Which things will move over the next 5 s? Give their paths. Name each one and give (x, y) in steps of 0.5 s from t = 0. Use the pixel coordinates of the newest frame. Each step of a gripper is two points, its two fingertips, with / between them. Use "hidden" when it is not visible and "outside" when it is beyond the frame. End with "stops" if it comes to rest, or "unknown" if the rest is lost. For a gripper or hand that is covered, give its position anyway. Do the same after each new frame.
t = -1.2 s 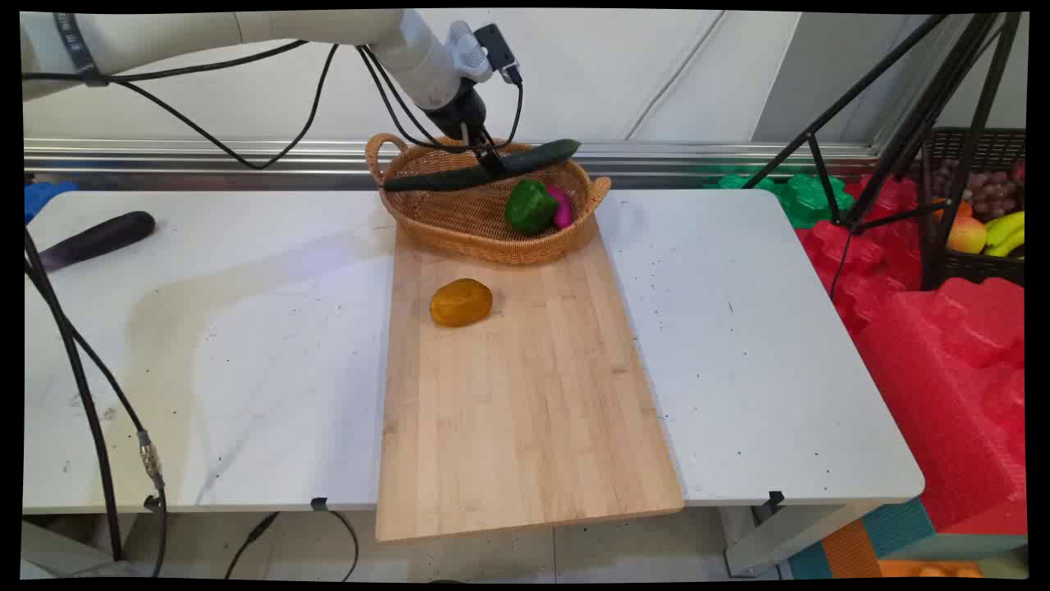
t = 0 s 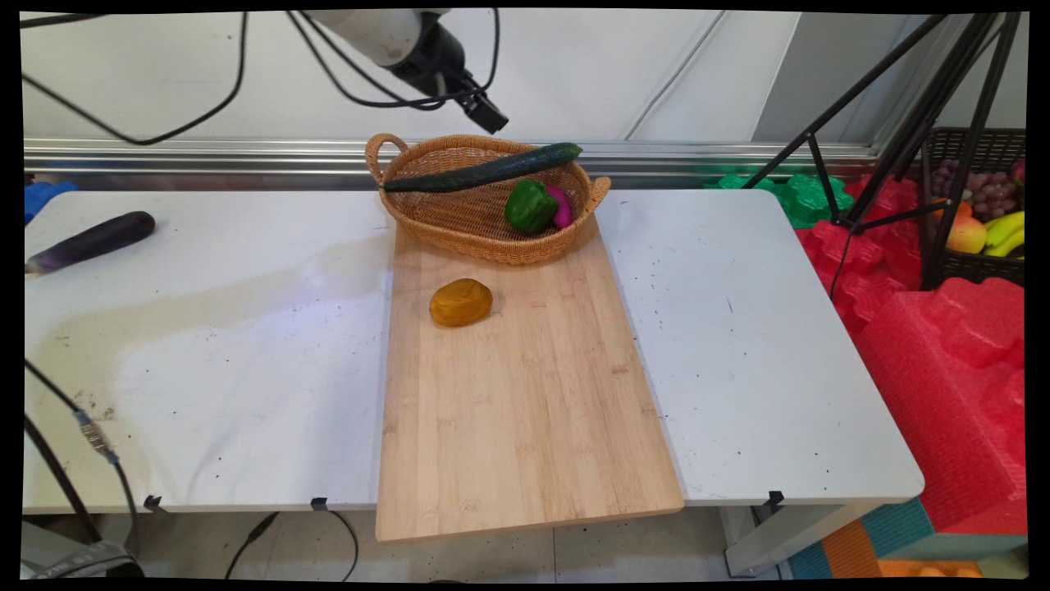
yellow-brown potato: (461, 302) (461, 302) (461, 302) (461, 302) (461, 302) (461, 302) (461, 302) (466, 294) (477, 226) (481, 159) (474, 149)
black robot gripper: (495, 130)/(504, 120) (459, 176)/(472, 167) (431, 221)/(449, 211) (427, 258)/(445, 248) (447, 284)/(458, 273) (462, 307)/(460, 287) (468, 323)/(463, 295) (472, 311)/(469, 289) (483, 244)/(484, 225) (491, 172)/(491, 156) (488, 159)/(485, 143)

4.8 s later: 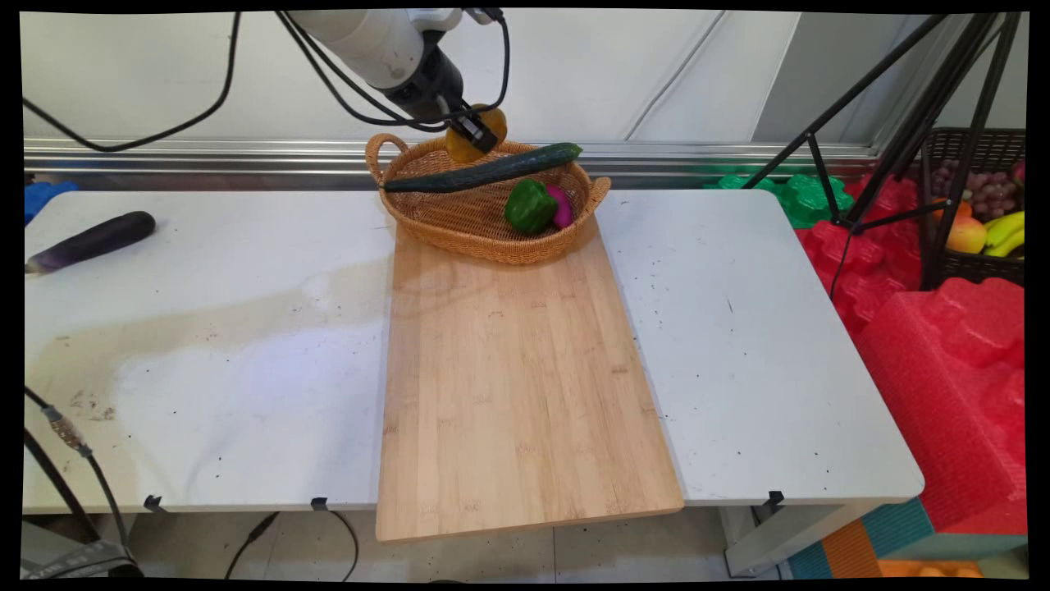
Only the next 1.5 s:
yellow-brown potato: (476, 135) (472, 169) (466, 197) (471, 217)
black robot gripper: (489, 148)/(487, 131) (487, 176)/(482, 161) (479, 204)/(474, 187) (484, 217)/(479, 201)

